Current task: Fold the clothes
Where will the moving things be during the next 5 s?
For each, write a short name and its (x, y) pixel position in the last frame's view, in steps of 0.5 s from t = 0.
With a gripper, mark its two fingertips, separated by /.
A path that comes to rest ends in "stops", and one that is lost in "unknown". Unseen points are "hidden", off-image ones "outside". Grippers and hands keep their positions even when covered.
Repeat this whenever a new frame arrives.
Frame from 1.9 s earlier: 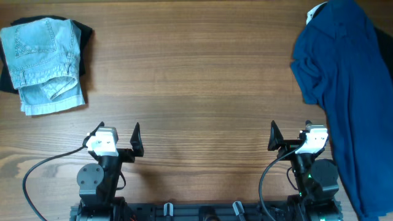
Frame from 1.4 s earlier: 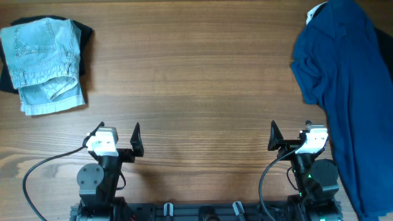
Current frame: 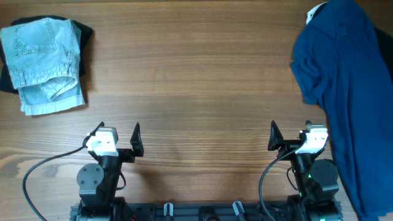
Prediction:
robot's left gripper: (104, 124)/(136, 125) (104, 124)/(136, 125) (104, 124)/(136, 125) (104, 124)/(136, 125) (104, 124)/(136, 125) (108, 122)/(140, 125) (113, 127)/(143, 128) (127, 108)/(154, 105) (146, 110)/(173, 112) (173, 112)/(200, 118) (182, 117)/(208, 122)
robot's right gripper: (274, 122)/(305, 122) (274, 122)/(305, 122) (269, 123)/(299, 121) (273, 102)/(307, 107) (270, 105)/(303, 109) (270, 109)/(303, 113) (272, 111)/(306, 113) (282, 102)/(320, 101) (316, 88)/(352, 104) (341, 91)/(370, 118) (331, 93)/(357, 118)

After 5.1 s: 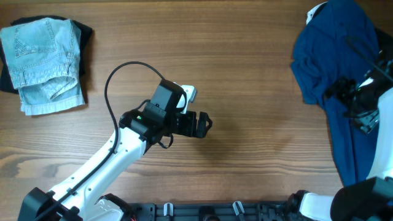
robot's left gripper: (184, 118)/(210, 123) (186, 117)/(212, 122) (188, 111)/(214, 117) (200, 111)/(223, 116) (205, 104)/(229, 109) (210, 111)/(233, 117) (212, 106)/(235, 112) stops
robot's right gripper: (325, 99)/(350, 123) (320, 123)/(335, 151) (326, 114)/(338, 141) (325, 91)/(333, 113) (340, 113)/(346, 140) (325, 112)/(329, 138) (332, 117)/(339, 141) (357, 121)/(374, 149) (335, 127)/(349, 147) (338, 135)/(343, 142) (333, 130)/(334, 130)

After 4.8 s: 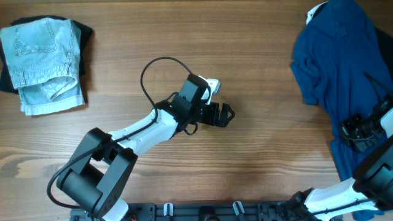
blue polo shirt: (352, 98) (338, 95) (332, 96) (311, 101) (291, 103) (281, 100) (281, 100) (283, 101) (297, 98) (336, 106) (347, 109)
white garment: (350, 80) (345, 80) (343, 81) (327, 86) (309, 93) (292, 107) (284, 115) (284, 115) (284, 115) (287, 116) (290, 119)
black garment: (372, 58) (368, 58) (367, 60) (353, 66) (337, 73) (319, 74) (309, 74) (308, 74) (320, 81) (344, 90) (351, 95)
robot's left gripper: (210, 109)/(233, 114) (212, 104)/(235, 110) (189, 76)/(189, 76) (141, 90)/(141, 90) (133, 90)/(133, 90) (135, 91)/(135, 91) (136, 91)/(136, 91) (138, 92)/(138, 92) (138, 92)/(138, 92) (138, 92)/(138, 92) (141, 89)/(143, 89)
robot's right gripper: (342, 139)/(342, 139) (309, 111)/(310, 111) (311, 109)/(312, 109) (272, 109)/(272, 109) (240, 117)/(241, 117) (281, 74)/(281, 74) (283, 77)/(284, 77) (279, 79)/(280, 79) (350, 90)/(351, 90) outside outside

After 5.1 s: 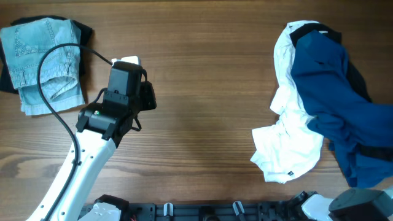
blue polo shirt: (347, 109) (347, 109) (347, 109) (347, 110) (372, 143) (383, 160) stops
white garment: (290, 119) (290, 119) (290, 119) (290, 119) (324, 134) (341, 141) stops
black garment: (351, 95) (351, 95) (351, 95) (351, 95) (377, 109) (389, 117) (389, 117) hidden (389, 117) stops
robot's left gripper: (141, 89)/(143, 89) (146, 91)/(148, 91) (147, 93)/(148, 92) (147, 93)/(148, 92) (147, 93)/(148, 93) (145, 91)/(150, 90) (146, 91)/(151, 90) (147, 91)/(153, 91) (148, 91)/(155, 90) (148, 91)/(156, 90) (153, 94)/(160, 93)
robot's right gripper: outside (287, 67)/(294, 72) (265, 86)/(265, 86) (273, 92)/(273, 92) (337, 106)/(337, 106) (320, 83)/(333, 98) (289, 59)/(295, 62) (323, 65)/(350, 87) (350, 103)/(370, 131) (384, 96)/outside (375, 130)/(386, 161)

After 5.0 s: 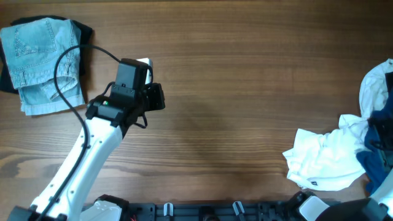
blue polo shirt: (382, 160) (382, 160) (382, 160) (382, 160) (382, 160) (381, 158) (374, 147) (368, 131) (360, 121) (348, 103) (355, 98)
black garment: (389, 117) (389, 117) (389, 117) (389, 117) (389, 117) (389, 117) (389, 117) hidden hidden (386, 129) (381, 135)
robot's left gripper: (153, 94)/(160, 93) (164, 96)/(170, 96) (168, 97)/(175, 97) stops
robot's right gripper: (375, 130)/(386, 161) (368, 137)/(372, 165) (368, 128)/(375, 150) (388, 138)/(391, 162) (377, 145)/(379, 160) (379, 151)/(379, 151) (366, 122)/(367, 123) (358, 83)/(358, 83) (337, 75)/(337, 75) (351, 22)/(352, 23) outside

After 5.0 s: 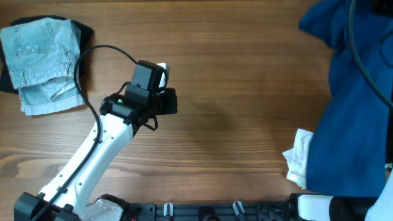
blue polo shirt: (355, 98) (338, 87) (307, 85) (254, 97) (234, 102) (235, 99) (242, 85) (239, 77) (224, 79) (225, 87) (225, 87)
black garment: (381, 135) (372, 143) (367, 148) stops
robot's left gripper: (168, 99)/(174, 99) (169, 98)/(174, 98) (169, 97)/(174, 97) (166, 95)/(171, 95) (166, 97)/(171, 97) (166, 97)/(171, 97) (166, 97)/(171, 97) (166, 96)/(171, 96) (166, 95)/(171, 95) (166, 95)/(171, 95) (164, 90)/(170, 89)
robot's right gripper: outside outside outside outside (165, 34)/(165, 33) (188, 13)/(188, 12) outside outside outside (229, 3)/(263, 5) (226, 49)/(258, 55)

